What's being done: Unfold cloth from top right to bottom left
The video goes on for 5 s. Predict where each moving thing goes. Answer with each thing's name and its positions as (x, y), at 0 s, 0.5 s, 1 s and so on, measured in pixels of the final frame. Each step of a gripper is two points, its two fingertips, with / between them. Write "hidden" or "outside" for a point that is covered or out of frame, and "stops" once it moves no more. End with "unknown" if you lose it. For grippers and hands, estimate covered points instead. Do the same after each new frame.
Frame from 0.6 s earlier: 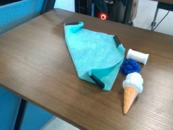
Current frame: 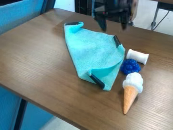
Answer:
turquoise cloth with black taped corners: (95, 55) (95, 55) (95, 55) (95, 55) (95, 55) (95, 55) (95, 55) (96, 55) (96, 55) (96, 57) (96, 59)
black robot gripper: (104, 31)/(124, 30) (107, 34)/(124, 33) (109, 36)/(123, 36) (111, 39)/(123, 40) (115, 41)/(119, 42) (111, 43)/(123, 44) (112, 45)/(123, 45) (114, 47)/(120, 47) (111, 46)/(115, 46) (100, 43)/(104, 43) (89, 40)/(92, 39)

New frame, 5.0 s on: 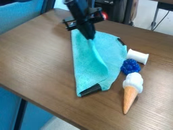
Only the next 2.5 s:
turquoise cloth with black taped corners: (96, 59) (89, 59) (83, 58) (80, 58) (78, 59) (77, 59)
black robot gripper: (89, 40)/(92, 39) (70, 39)/(73, 38) (50, 38)/(53, 37) (36, 37)/(43, 35) (25, 37)/(38, 33) (17, 36)/(34, 31)

